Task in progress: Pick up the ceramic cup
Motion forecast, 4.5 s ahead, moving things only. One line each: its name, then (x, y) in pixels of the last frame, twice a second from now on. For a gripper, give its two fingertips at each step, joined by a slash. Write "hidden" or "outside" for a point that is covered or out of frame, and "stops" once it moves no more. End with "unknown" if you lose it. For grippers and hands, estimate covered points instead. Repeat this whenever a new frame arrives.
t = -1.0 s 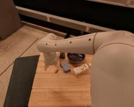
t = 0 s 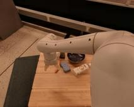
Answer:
white ceramic cup: (57, 52) (57, 52) (57, 52) (57, 52) (57, 52) (57, 52) (57, 52) (57, 53) (57, 53) (56, 48)
robot's right gripper: (47, 70)/(60, 69) (47, 70)/(60, 69) (47, 70)/(60, 69) (60, 58)/(72, 58) (63, 52)/(73, 49) (60, 50)/(69, 45) (58, 51)/(66, 47) (56, 52)/(63, 48) (60, 52)/(62, 51) (60, 46)/(60, 46)

